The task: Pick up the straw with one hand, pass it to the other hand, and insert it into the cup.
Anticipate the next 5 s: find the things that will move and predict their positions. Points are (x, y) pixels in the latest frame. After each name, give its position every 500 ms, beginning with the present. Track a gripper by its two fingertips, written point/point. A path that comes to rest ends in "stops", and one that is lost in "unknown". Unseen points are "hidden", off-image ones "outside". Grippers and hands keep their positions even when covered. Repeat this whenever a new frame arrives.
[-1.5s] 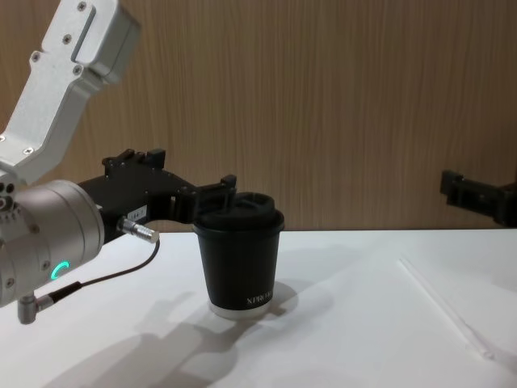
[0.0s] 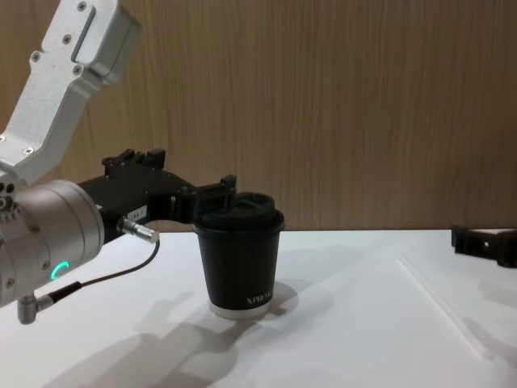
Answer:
white straw: (445, 307) (445, 307) (445, 307) (445, 307) (445, 307) (443, 306) (441, 306) (434, 301) (430, 280) (430, 200) (418, 97)
right gripper: (456, 237)/(515, 253) (456, 265)/(515, 286) (456, 293)/(515, 319) (450, 309)/(515, 341) (442, 323)/(515, 356) (450, 325)/(496, 347) (459, 328)/(476, 338) (464, 329)/(474, 335) (467, 307)/(476, 312) (469, 230)/(478, 234) (458, 131)/(468, 134)

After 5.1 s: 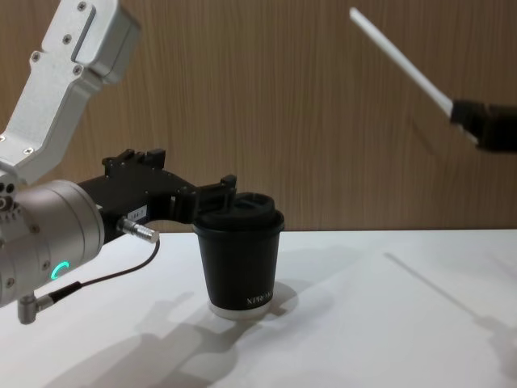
white straw: (415, 76) (392, 56) (368, 36) (347, 24) (330, 25) (313, 25) (312, 25) stops
left gripper: (158, 157)/(230, 183) (158, 157)/(230, 183) (158, 157)/(230, 183) (158, 156)/(230, 182) (159, 154)/(231, 179) (159, 151)/(231, 176) (143, 138)/(211, 153) (127, 124)/(191, 129) (111, 111)/(170, 106) (123, 89)/(169, 70) (136, 68)/(168, 34)
right gripper: (456, 111)/(465, 114) (410, 68)/(419, 71) (364, 26)/(373, 29) (330, 0)/(339, 3) (313, 0)/(322, 4) (296, 1)/(305, 4) (294, 1)/(303, 4) (292, 0)/(301, 3) stops

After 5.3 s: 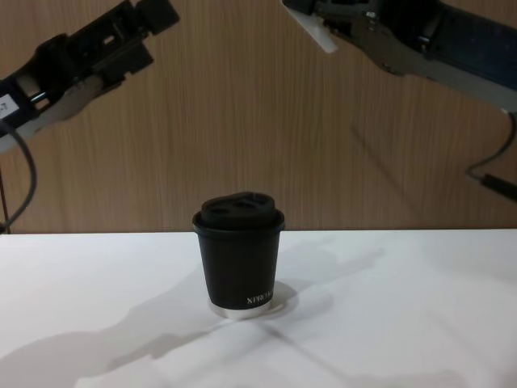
left gripper: (144, 55)/(167, 13) (157, 47)/(182, 14) (171, 38)/(196, 14) (182, 24)/(206, 7) (191, 9)/(214, 0) (197, 2)/(220, 0) outside outside outside outside outside

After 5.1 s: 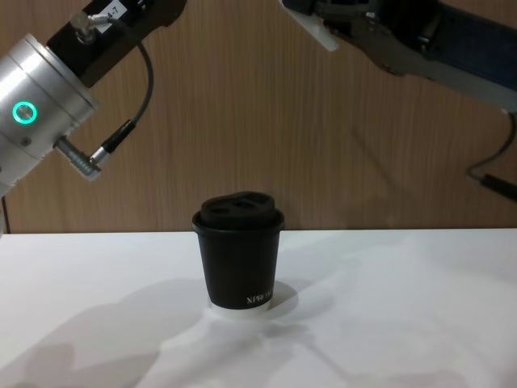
white straw: (307, 23) (301, 23) (277, 34) (254, 45) (244, 65) (233, 84) (225, 77) (218, 77) (216, 86) (214, 86) (214, 90)
left gripper: outside outside outside outside outside (227, 50)/(241, 49) (221, 44)/(234, 44) (212, 43)/(226, 43) (208, 53)/(222, 51) (206, 53)/(220, 52) (206, 57)/(221, 56)
right gripper: (290, 0)/(299, 3) (299, 8)/(296, 0) (304, 13)/(295, 0) (309, 18)/(295, 0) stops

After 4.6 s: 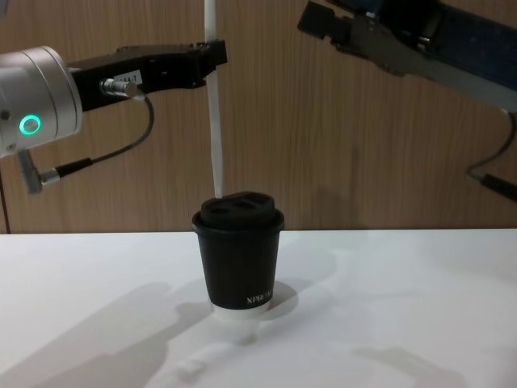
white straw: (213, 86) (214, 91) (215, 95) (216, 102) (217, 113) (214, 134) (209, 161) (208, 182) (209, 189) stops
left gripper: (205, 53)/(220, 52) (207, 58)/(221, 57) (208, 64)/(222, 63) (209, 71)/(224, 71) (210, 82)/(224, 81) (212, 96)/(229, 96) (215, 111)/(237, 114) (207, 115)/(247, 121) (191, 118)/(245, 128) (175, 128)/(236, 140) (167, 137)/(231, 148)
right gripper: (309, 18)/(295, 0) (309, 18)/(295, 0) (309, 18)/(295, 0) (309, 18)/(295, 0) (309, 18)/(295, 0) (309, 18)/(295, 0) (309, 18)/(295, 0) (309, 18)/(295, 0) (309, 18)/(294, 0) (314, 38)/(286, 15) (327, 84)/(288, 62)

